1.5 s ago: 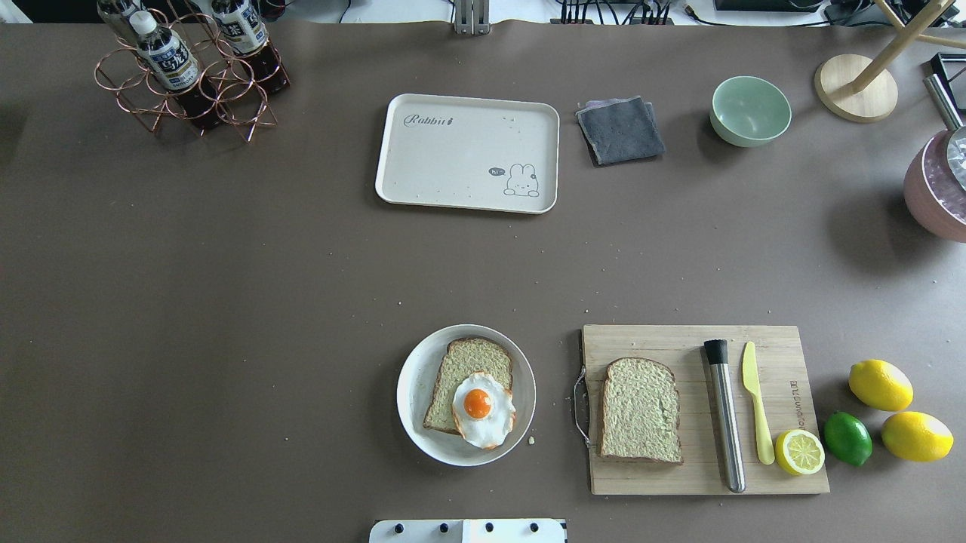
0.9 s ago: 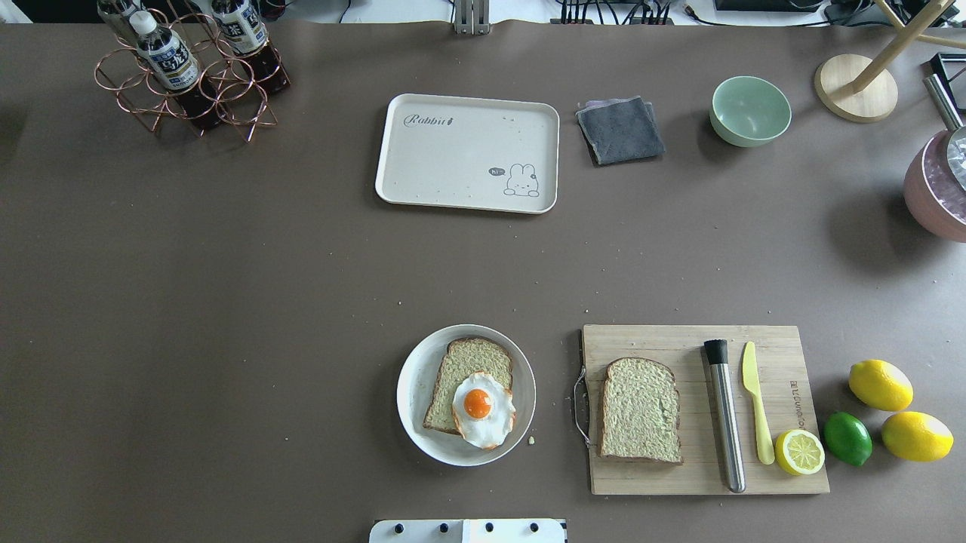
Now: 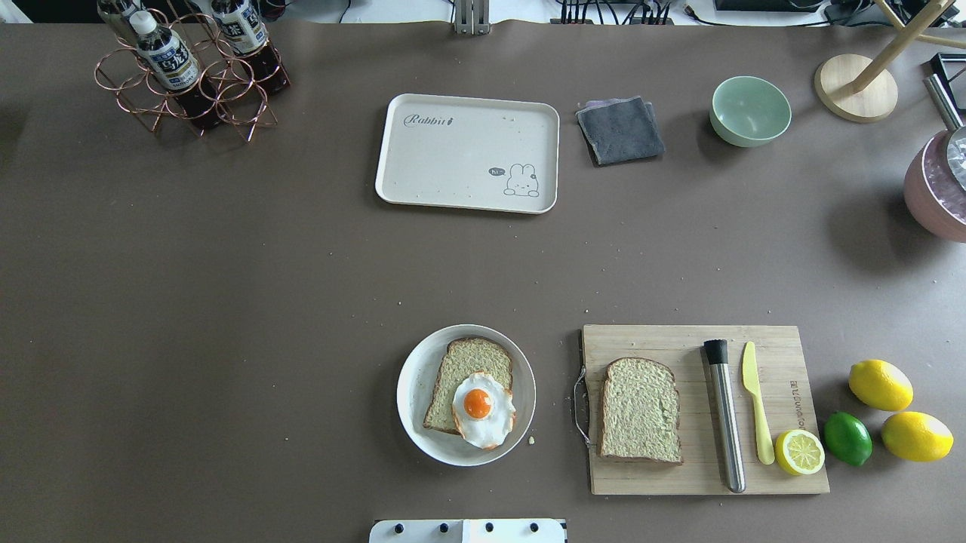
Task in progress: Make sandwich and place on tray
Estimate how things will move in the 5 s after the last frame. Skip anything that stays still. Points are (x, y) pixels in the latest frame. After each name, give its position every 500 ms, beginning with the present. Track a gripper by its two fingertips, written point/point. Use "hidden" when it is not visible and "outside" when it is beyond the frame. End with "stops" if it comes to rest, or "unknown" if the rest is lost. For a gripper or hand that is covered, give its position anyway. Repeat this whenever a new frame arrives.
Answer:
robot's left gripper: outside outside outside (35, 184)/(80, 195) (152, 233)/(202, 232) (239, 273)/(290, 269) (262, 285)/(314, 280) stops
robot's right gripper: outside outside outside outside (850, 269)/(909, 274) (741, 325)/(801, 337) (684, 393)/(736, 405) (667, 435)/(707, 444) (664, 444)/(703, 452) (660, 447)/(696, 454) (653, 444)/(684, 450)

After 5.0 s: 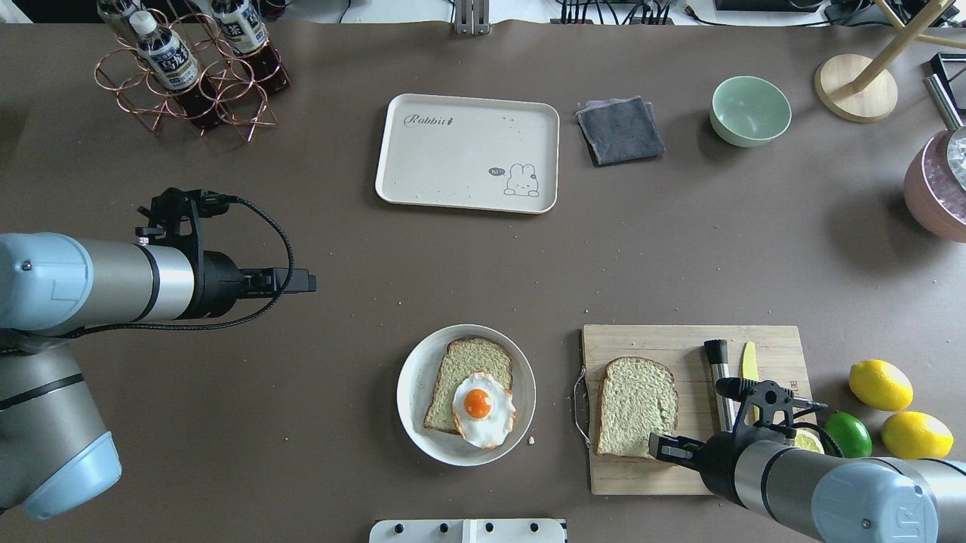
bread slice: (637, 409) (632, 389) (627, 369) (598, 351) (521, 337) (464, 371) (448, 376) (453, 381) (466, 386) stops
robot's left gripper: (264, 287)/(315, 282) (264, 287)/(315, 282) (267, 287)/(318, 283) (269, 287)/(320, 283) (267, 288)/(318, 283) (264, 287)/(315, 283) (264, 287)/(316, 282) (269, 286)/(319, 281) (270, 286)/(321, 281) (270, 288)/(321, 284) (287, 308)/(338, 301)
robot's right gripper: (653, 443)/(683, 449) (666, 436)/(666, 436) (665, 407)/(666, 407) (628, 351)/(628, 351) (547, 338)/(547, 338) (465, 383)/(465, 383) (462, 393)/(462, 393) (489, 398)/(489, 398) (503, 414)/(504, 414) (500, 408)/(517, 413) (555, 306)/(614, 322)

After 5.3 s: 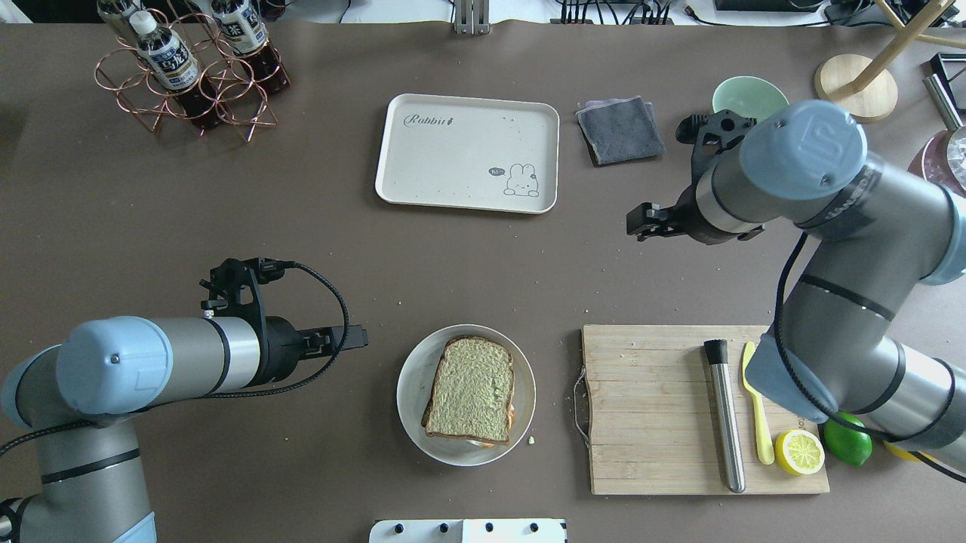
bread slice: (471, 389) (471, 389) (471, 389) (471, 389) (471, 389) (470, 373) (467, 340) (463, 281) (466, 194) (471, 125) (472, 125)
white round plate: (466, 395) (466, 395) (466, 395) (466, 395) (466, 395) (470, 387) (469, 356) (465, 298) (467, 211) (469, 142) (469, 143)
bread slice: (468, 388) (468, 388) (468, 388) (468, 388) (468, 388) (469, 379) (467, 350) (463, 292) (466, 206) (471, 137) (472, 139)
fried egg: (483, 410) (483, 410) (483, 410) (483, 410) (483, 410) (487, 398) (487, 367) (483, 308) (484, 221) (486, 152) (486, 150)
robot's left gripper: (315, 343)/(366, 335) (353, 384)/(401, 375) (382, 388)/(414, 383) (386, 390)/(415, 385) (394, 389)/(415, 385) (407, 386)/(408, 386) (407, 366)/(409, 365) (396, 300)/(397, 300) (403, 205)/(405, 205) (410, 139)/(411, 139) (415, 132)/(417, 132)
robot's right gripper: (642, 236)/(707, 239) (804, 187)/(871, 183) (922, 207)/outside (933, 208)/outside (940, 207)/outside (945, 206)/outside (948, 211)/outside (956, 220)/outside outside outside outside

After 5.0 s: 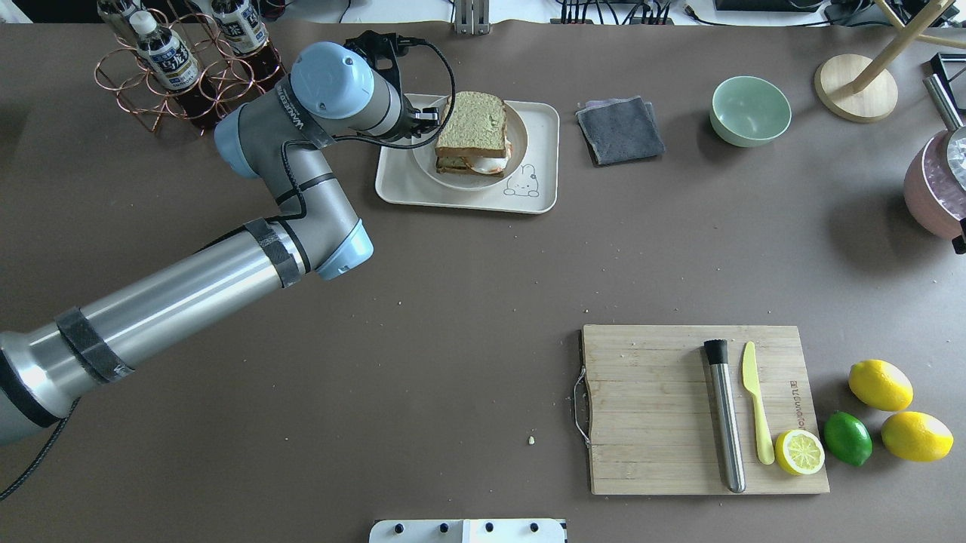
robot's left gripper: (416, 132)/(418, 131) (385, 134)/(427, 130) (318, 174)/(369, 170) (141, 189)/(197, 194) outside outside outside outside outside outside outside

